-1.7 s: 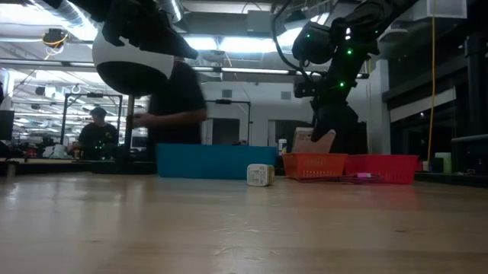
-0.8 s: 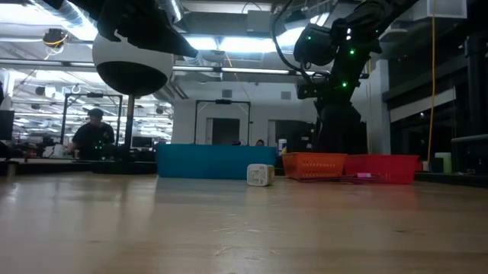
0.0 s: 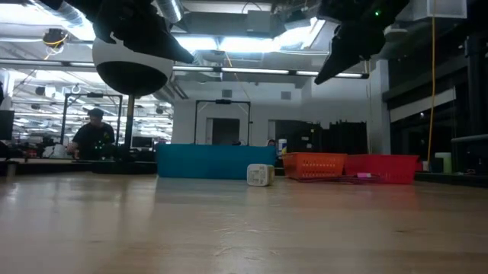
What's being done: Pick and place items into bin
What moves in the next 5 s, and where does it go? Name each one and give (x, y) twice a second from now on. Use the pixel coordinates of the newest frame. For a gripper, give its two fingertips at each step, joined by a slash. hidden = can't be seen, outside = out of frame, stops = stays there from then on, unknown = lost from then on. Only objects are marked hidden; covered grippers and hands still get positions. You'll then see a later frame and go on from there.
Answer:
bundled pink cable: (342, 178) (342, 178) (342, 178) (342, 178) (342, 178) (342, 179) (342, 179) (341, 178) (335, 134) (324, 72) (323, 41)
robot's left gripper: (192, 61)/(192, 61) (187, 66)/(187, 66) (199, 111)/(199, 111) (202, 115)/(202, 115) (203, 114)/(202, 114) (203, 114)/(202, 114) (203, 114)/(202, 114) (209, 107)/(208, 107) (206, 96)/(206, 96) (206, 82)/(206, 82) (227, 44)/(227, 44)
robot's right gripper: (316, 85)/(316, 85) (345, 138)/(344, 136) (350, 147)/(350, 145) (355, 172)/(355, 168) (354, 185)/(353, 177) (354, 192)/(353, 186) (355, 189)/(354, 189) (355, 186)/(355, 186) (347, 144)/(347, 144) (323, 88)/(323, 88) (322, 60)/(322, 60)

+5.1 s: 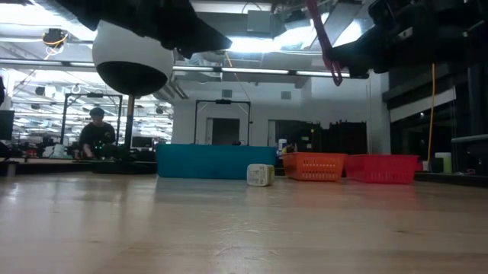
bundled pink cable: (324, 40) (325, 33) (322, 33) (317, 34) (294, 36) (271, 37) (251, 38) (246, 39) (240, 40) (231, 44) (219, 51)
robot's left gripper: (230, 46)/(230, 46) (252, 42)/(253, 42) (252, 39)/(254, 31) (252, 42)/(255, 28) (253, 36)/(256, 21) (255, 25)/(256, 8) (255, 16)/(255, 13) (255, 15)/(255, 13) (253, 14)/(253, 13) (233, 30)/(233, 29) (220, 38)/(220, 37)
robot's right gripper: (324, 58)/(324, 58) (324, 49)/(324, 49) (324, 48)/(324, 48) (317, 52)/(316, 52) (286, 52)/(286, 52) (253, 52)/(253, 53) (252, 53)/(252, 54) (252, 52)/(251, 53) (263, 33)/(258, 41) (286, 32)/(282, 38) (315, 41)/(315, 41)

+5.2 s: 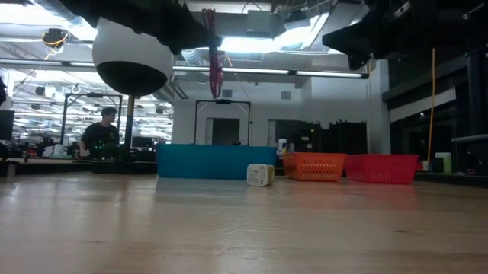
bundled pink cable: (213, 54) (207, 68) (197, 73) (198, 75) (201, 87) (202, 99) (201, 118) hidden hidden hidden hidden
robot's left gripper: (220, 42)/(220, 41) (213, 59)/(214, 58) (203, 64)/(203, 64) (203, 66)/(203, 66) (211, 87)/(211, 86) (210, 95)/(211, 95) (211, 114)/(211, 114) (210, 134)/(211, 134) (209, 138)/(211, 139) (207, 137)/(210, 138) (218, 82)/(220, 81)
robot's right gripper: (322, 44)/(321, 44) (322, 61)/(322, 61) (321, 62)/(321, 62) (321, 62)/(321, 62) (320, 60)/(320, 60) (319, 64)/(319, 64) stops

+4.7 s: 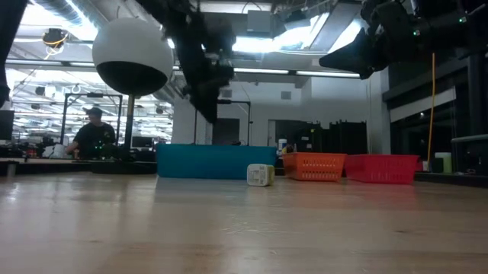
robot's left gripper: (211, 125)/(213, 126) (221, 57)/(222, 56) (222, 38)/(222, 38) (211, 59)/(211, 59) (234, 86)/(234, 85) (255, 110)/(255, 110) (258, 113)/(260, 112) (259, 132)/(270, 129) (257, 158)/(270, 157) (255, 159)/(270, 158) (252, 164)/(268, 163)

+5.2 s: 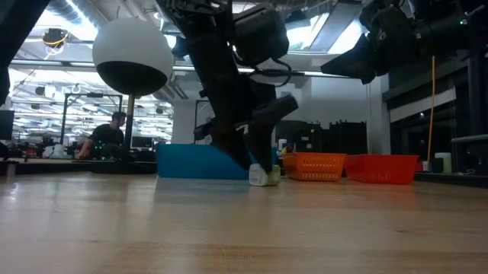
green and white wall charger: (265, 175) (269, 175) (269, 168) (257, 146) (236, 118) (223, 90) (237, 65) (250, 40) (259, 23) (261, 17) (263, 11)
robot's left gripper: (252, 169)/(268, 169) (259, 177)/(273, 178) (261, 179)/(271, 180) (245, 139)/(253, 140) (222, 106)/(226, 106) (217, 98)/(220, 93) (248, 57)/(249, 50) (260, 40)/(261, 33) (261, 37)/(261, 29) (261, 30)/(261, 21) (262, 22)/(263, 13)
robot's right gripper: (321, 73)/(321, 73) (321, 72)/(321, 72) (321, 72)/(321, 72) (321, 73)/(321, 73) (322, 75)/(322, 75) (323, 79)/(323, 79) (323, 73)/(323, 73) (314, 77)/(314, 77) (310, 67)/(310, 67) (312, 39)/(308, 46) (308, 20)/(302, 37)

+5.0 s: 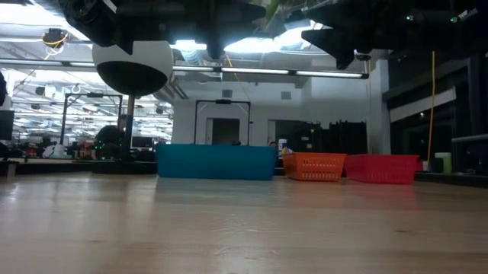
green and white wall charger: (263, 11) (274, 16) (276, 16) (276, 15) (276, 16) (278, 16) (293, 41) (328, 65) (350, 84) (369, 102) (380, 113)
robot's left gripper: (262, 22)/(263, 13) (277, 27)/(278, 18) (277, 26)/(278, 16) (277, 26)/(278, 15) (263, 29)/(264, 17) (251, 32)/(251, 28) (226, 27)/(226, 27) (213, 36)/(213, 35) (211, 42)/(211, 42) stops
robot's right gripper: (308, 20)/(302, 37) (278, 14)/(274, 28) (278, 8)/(275, 19) (279, 6)/(276, 14) (279, 9)/(276, 16) (279, 14)/(276, 21) (292, 32)/(291, 39) (320, 62)/(322, 66) (356, 85)/(361, 88) (371, 104)/(378, 106) (376, 119)/(383, 121)

